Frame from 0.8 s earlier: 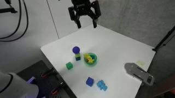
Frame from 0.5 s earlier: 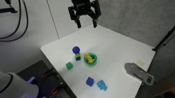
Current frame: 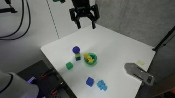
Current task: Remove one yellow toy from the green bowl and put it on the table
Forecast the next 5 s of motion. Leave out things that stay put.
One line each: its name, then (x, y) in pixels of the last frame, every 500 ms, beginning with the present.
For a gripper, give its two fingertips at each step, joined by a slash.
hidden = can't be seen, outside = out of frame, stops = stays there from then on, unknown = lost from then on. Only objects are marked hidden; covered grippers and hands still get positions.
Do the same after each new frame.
yellow animal toy: (87, 56) (87, 56) (87, 56) (87, 56) (87, 56) (87, 56) (87, 56) (87, 56) (87, 55) (89, 52) (90, 57)
teal block: (92, 57) (92, 57) (92, 57) (92, 57) (92, 57) (92, 57) (92, 57) (92, 57) (91, 55) (90, 54) (89, 54)
gripper: (94, 29)/(80, 29) (95, 33)/(84, 30) (94, 39)/(86, 35) (93, 47)/(87, 42) (92, 50)/(87, 45) (91, 53)/(87, 48) (90, 56)/(87, 51) (89, 57)/(86, 53) (88, 56)/(87, 54) (90, 51)/(89, 50) (95, 53)/(94, 52)

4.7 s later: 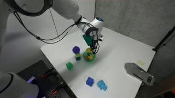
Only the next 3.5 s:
yellow animal toy: (89, 51) (91, 60) (92, 70) (96, 74) stops
gripper: (91, 51)/(90, 49) (96, 56)/(95, 55) (100, 64)/(98, 61) (101, 65)/(98, 58) (100, 58)/(95, 52) (98, 48)/(92, 44) (91, 42)/(85, 38) (83, 37)/(76, 34)

